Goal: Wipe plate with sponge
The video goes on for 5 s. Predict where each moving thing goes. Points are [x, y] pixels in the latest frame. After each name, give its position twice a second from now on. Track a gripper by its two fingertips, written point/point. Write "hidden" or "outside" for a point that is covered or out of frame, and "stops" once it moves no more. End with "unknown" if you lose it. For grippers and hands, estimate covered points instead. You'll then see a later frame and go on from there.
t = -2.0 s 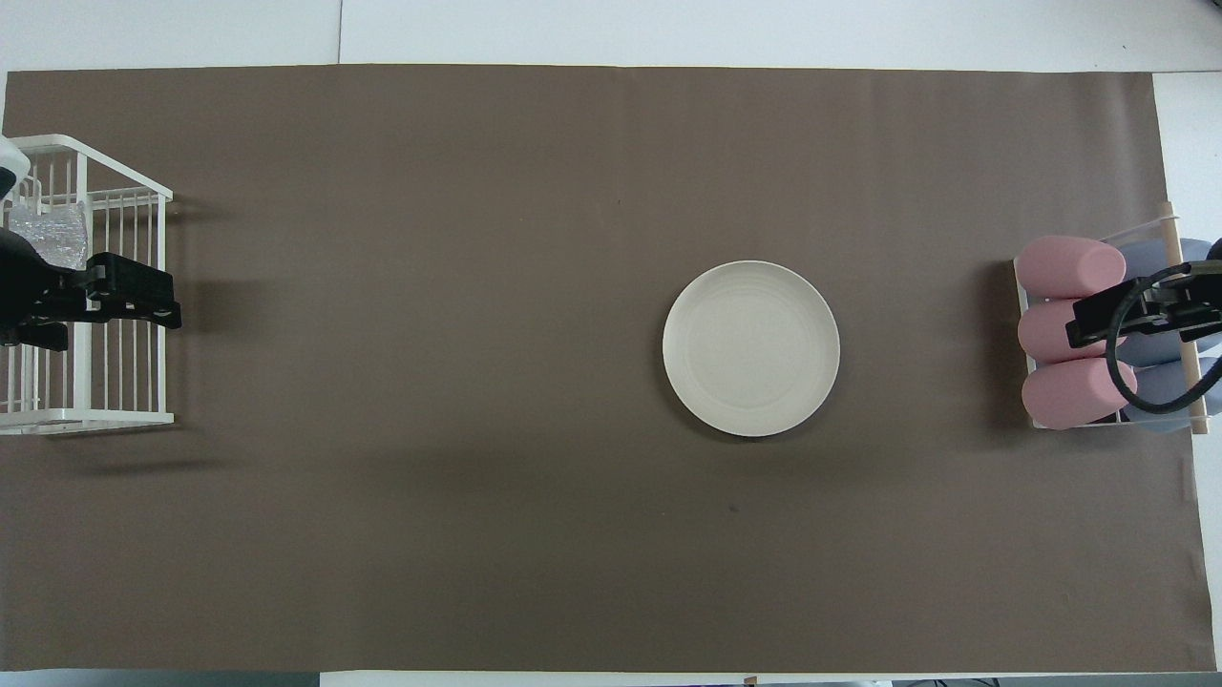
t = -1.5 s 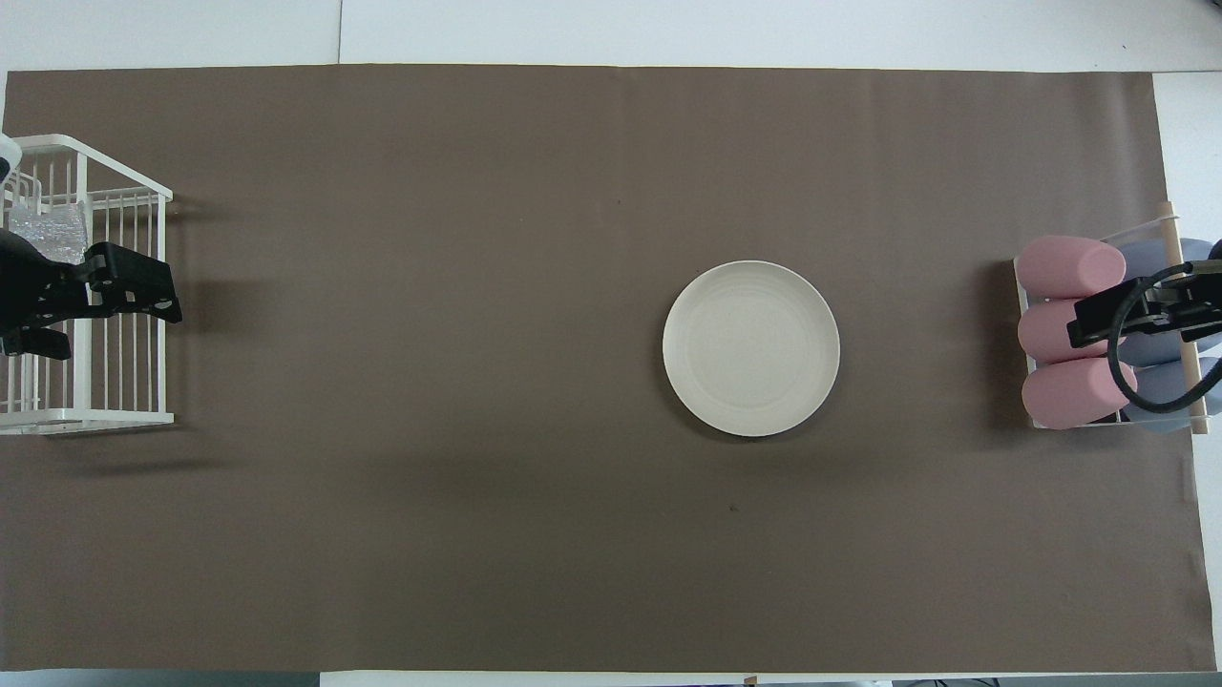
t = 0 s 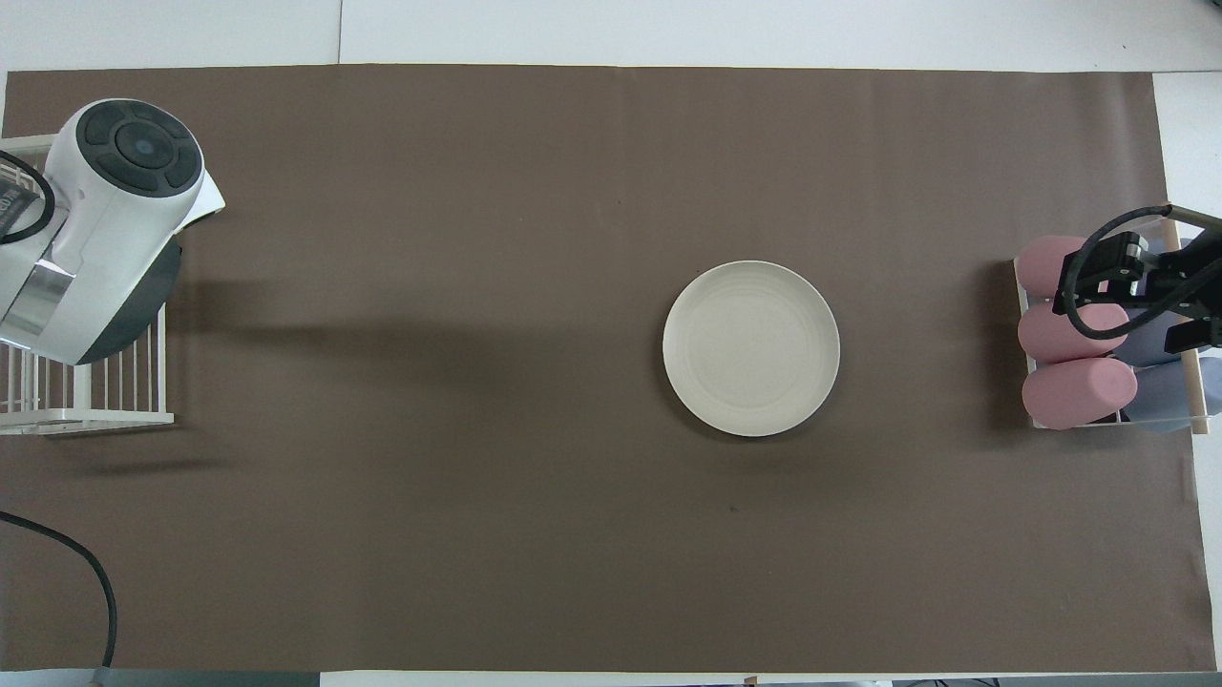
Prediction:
silver mesh sponge: hidden hidden hidden hidden hidden hidden [114, 267] [250, 280] [356, 287] [459, 321] hidden
robot's left gripper: [123, 272]/[19, 245] [107, 258]/[7, 224] [93, 238]/outside [92, 237]/[13, 221] [68, 226]/[27, 217] [38, 215]/[31, 214] [123, 239]/[116, 240] [231, 231]/[228, 234] [340, 252]/[340, 256] [446, 308]/[445, 311] [474, 340]/[474, 342]
robot's right gripper: [1166, 337]/[1061, 303] [1030, 349]/[970, 265] [983, 367]/[952, 270] [943, 374]/[918, 275] [780, 376]/[776, 276] [621, 380]/[633, 292] [573, 370]/[583, 279] [552, 401]/[556, 311] [522, 425]/[520, 335] [524, 416]/[518, 326] [534, 401]/[522, 313]

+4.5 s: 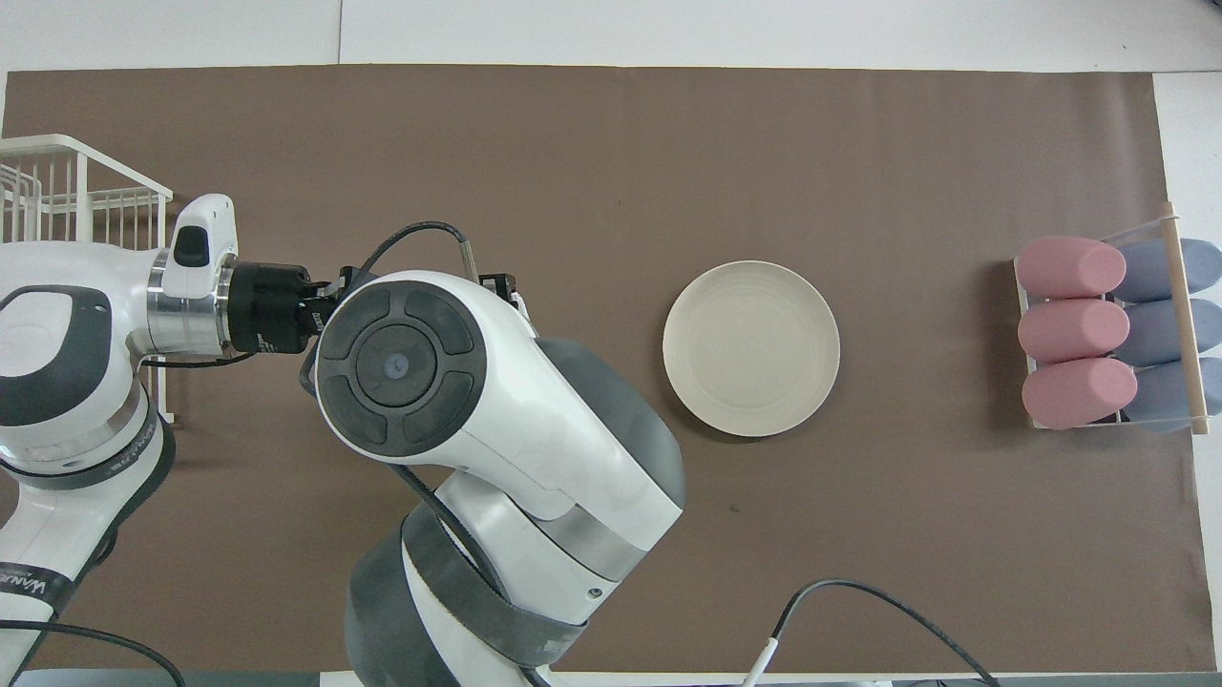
silver mesh sponge: [464, 322] hidden [495, 347] [495, 347] hidden hidden [631, 359] [734, 353] [740, 364] [776, 348] [743, 356]
robot's left gripper: [450, 311]/[450, 313] [475, 340]/[475, 342] [484, 341]/[484, 343] [481, 340]/[481, 342] [483, 342]/[483, 345] [474, 332]/[475, 352] [458, 331]/[459, 359] [390, 341]/[370, 362] [359, 340]/[317, 360] [373, 360]/[323, 373] [368, 354]/[318, 375]
robot's right gripper: [525, 415]/[518, 325] [534, 402]/[522, 314] [529, 408]/[516, 321] [531, 386]/[523, 336] [530, 368]/[527, 355] [547, 372]/[545, 362] [678, 336]/[675, 327] [750, 351]/[748, 344] [755, 352]/[752, 345] [796, 337]/[793, 330] [734, 346]/[732, 338]

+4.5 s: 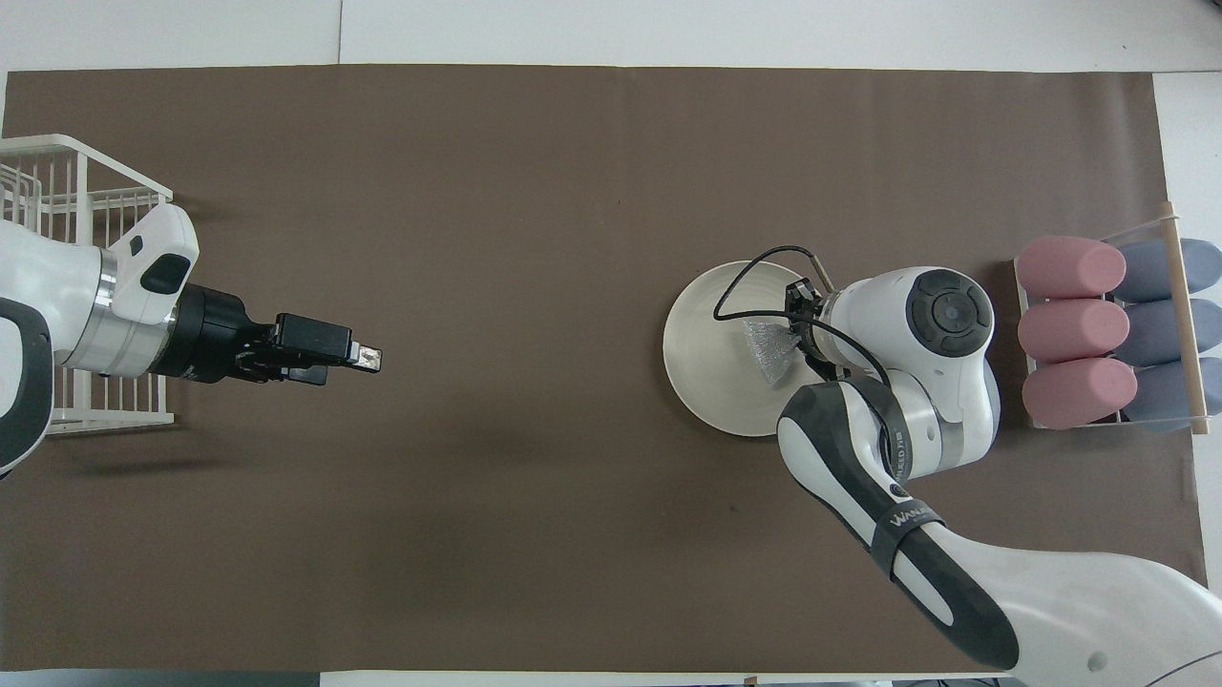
silver mesh sponge: [779, 347] [745, 355] [712, 363] [751, 344] [756, 342] [707, 360] [678, 365] [652, 338] [610, 341] [600, 337] [593, 340]
robot's left gripper: [373, 359]/[323, 373] [368, 355]/[318, 374] [361, 324]/[306, 350] [382, 298]/[323, 327] [374, 290]/[316, 319] [360, 275]/[303, 306] [306, 241]/[252, 278] [313, 246]/[259, 283] [401, 292]/[351, 324] [476, 328]/[450, 350] [532, 344]/[512, 356]
robot's right gripper: [797, 337]/[793, 330] [739, 344]/[737, 336] [710, 353]/[707, 346] [764, 328]/[761, 320] [772, 324]/[769, 317] [717, 347]/[715, 340] [697, 355]/[695, 348] [669, 333]/[668, 324] [629, 336]/[627, 327] stops

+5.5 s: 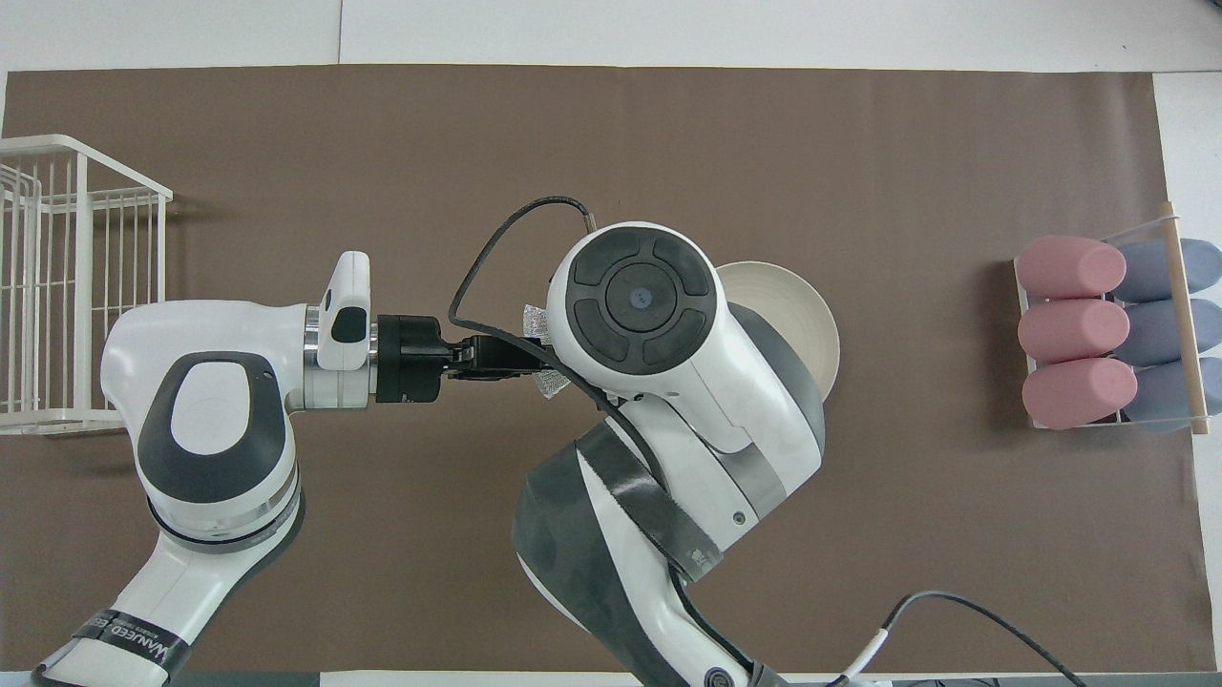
silver mesh sponge: [582, 345] [582, 345] [580, 345] [575, 337] [542, 344] [498, 341] [409, 353] [292, 376] hidden hidden hidden
robot's left gripper: [574, 353]/[552, 360] [570, 353]/[567, 354] [570, 354]/[568, 354] [566, 352]/[564, 353] [534, 360]/[532, 361] [493, 349]/[489, 350] [406, 359]/[400, 360] [282, 379]/[274, 379] [137, 367]/[127, 366] [76, 309]/[69, 307] [42, 270]/[34, 268]
robot's right gripper: [605, 344]/[604, 334] [603, 345]/[602, 335] [605, 349]/[602, 328] [674, 347]/[643, 268] [909, 295]/[837, 239] [1049, 294]/[953, 266] [1128, 303]/[1028, 291] [1154, 312]/[1053, 308] [1195, 313]/[1093, 309] stops

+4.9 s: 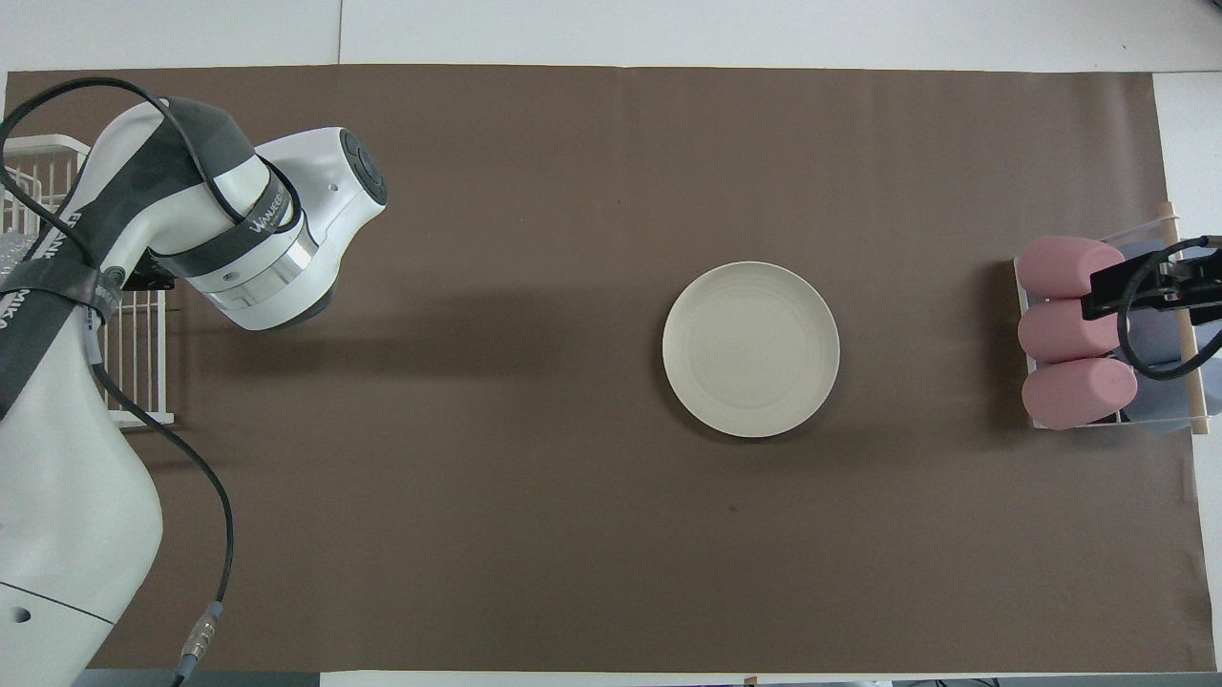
robot's left gripper: [39, 283]/[31, 281] [47, 259]/[39, 257] [67, 261]/[59, 259] [58, 263]/[50, 262] [64, 265]/[40, 262] [99, 266]/[19, 255] [130, 253]/[28, 253] [131, 240]/[20, 261] [101, 289]/outside [134, 319]/[28, 344] [145, 317]/[40, 341]

